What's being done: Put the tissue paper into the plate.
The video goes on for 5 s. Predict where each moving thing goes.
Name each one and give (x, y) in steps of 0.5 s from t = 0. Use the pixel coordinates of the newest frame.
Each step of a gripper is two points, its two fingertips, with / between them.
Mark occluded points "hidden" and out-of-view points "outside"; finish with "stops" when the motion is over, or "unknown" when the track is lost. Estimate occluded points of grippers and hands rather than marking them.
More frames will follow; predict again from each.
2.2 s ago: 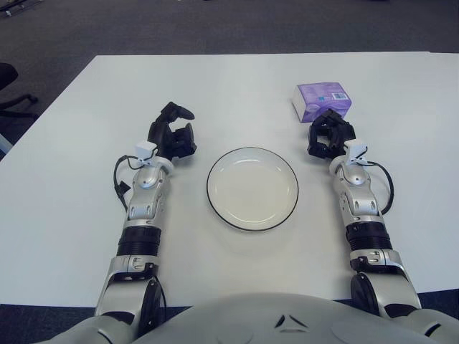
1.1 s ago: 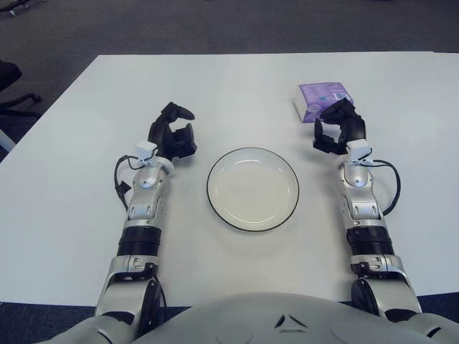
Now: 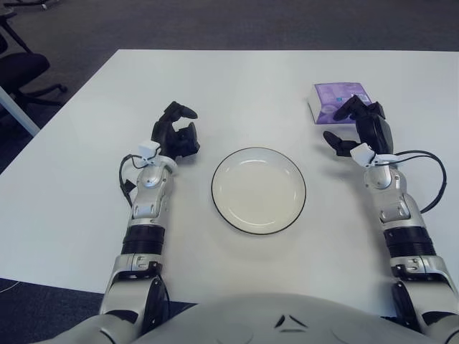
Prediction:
right gripper: (324, 133)/(334, 118) (331, 123)/(342, 95) (332, 117)/(342, 86) (334, 111)/(343, 77) (334, 111)/(337, 77) (332, 115)/(327, 82) (333, 116)/(325, 85) (333, 117)/(323, 88) (339, 126)/(326, 94) (347, 136)/(330, 101) (354, 146)/(333, 108)

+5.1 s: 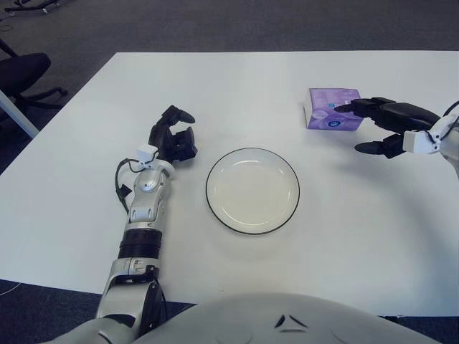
purple tissue pack: (334, 109) (334, 109) (334, 109) (334, 109) (333, 108) (330, 107) (327, 106) (325, 105) (326, 106) (335, 110) (341, 112)
right gripper: (356, 148)/(334, 109) (355, 139)/(340, 98) (352, 131)/(343, 89) (340, 127)/(332, 88) (330, 125)/(322, 90) (324, 124)/(315, 90) (320, 122)/(313, 87) (319, 121)/(314, 86) (321, 122)/(316, 88) (327, 120)/(322, 94) (333, 121)/(326, 97)

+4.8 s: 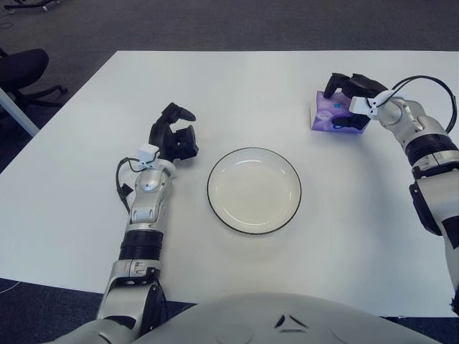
purple tissue pack: (340, 112) (341, 113) (341, 114) (341, 115) (335, 110) (326, 100) (312, 111) (294, 132) (290, 135) stops
right gripper: (332, 121)/(325, 97) (334, 122)/(327, 98) (335, 122)/(328, 99) (335, 123)/(329, 99) (332, 117)/(327, 91) (327, 104)/(323, 77) (318, 99)/(317, 80) (299, 110)/(296, 95) (284, 124)/(279, 111) (277, 133)/(271, 121) (276, 138)/(269, 125)

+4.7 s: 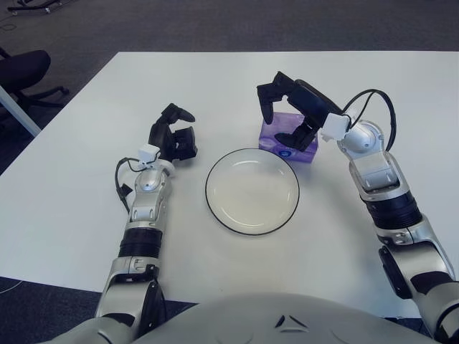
purple tissue pack: (289, 137) (289, 137) (289, 137) (289, 137) (289, 137) (290, 137) (290, 137) (292, 135) (298, 132) (306, 132) (308, 131)
right gripper: (275, 135)/(268, 123) (276, 139)/(270, 126) (273, 145)/(265, 118) (279, 150)/(267, 115) (284, 154)/(270, 118) (290, 158)/(272, 120) (293, 160)/(274, 120) (294, 161)/(275, 119) (300, 161)/(286, 113) (307, 157)/(296, 114) (309, 153)/(300, 115)

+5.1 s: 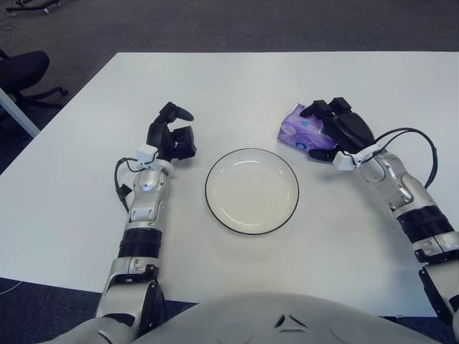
purple tissue pack: (308, 131) (312, 130) (313, 121) (308, 105) (299, 99) (282, 107) (270, 126) (263, 148) (261, 164) (258, 171) (256, 172)
right gripper: (309, 153)/(301, 115) (314, 151)/(304, 115) (315, 143)/(306, 107) (309, 126)/(304, 88) (302, 117)/(297, 76) (290, 124)/(280, 82) (281, 143)/(264, 103) (276, 165)/(253, 128) (275, 181)/(248, 148) (274, 192)/(245, 155) (274, 197)/(238, 149)

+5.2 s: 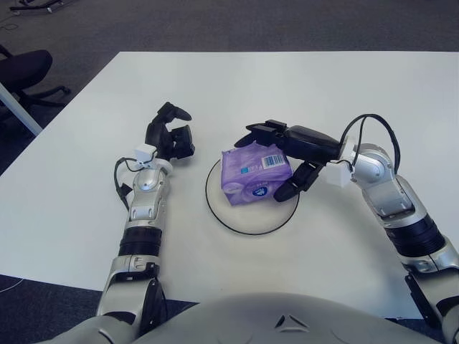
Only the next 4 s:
right gripper: (275, 198)/(235, 145) (290, 190)/(245, 130) (316, 166)/(272, 113) (341, 142)/(300, 95) (341, 133)/(310, 92) (339, 125)/(319, 94) (336, 119)/(326, 106) (334, 118)/(330, 114) (333, 121)/(330, 119)

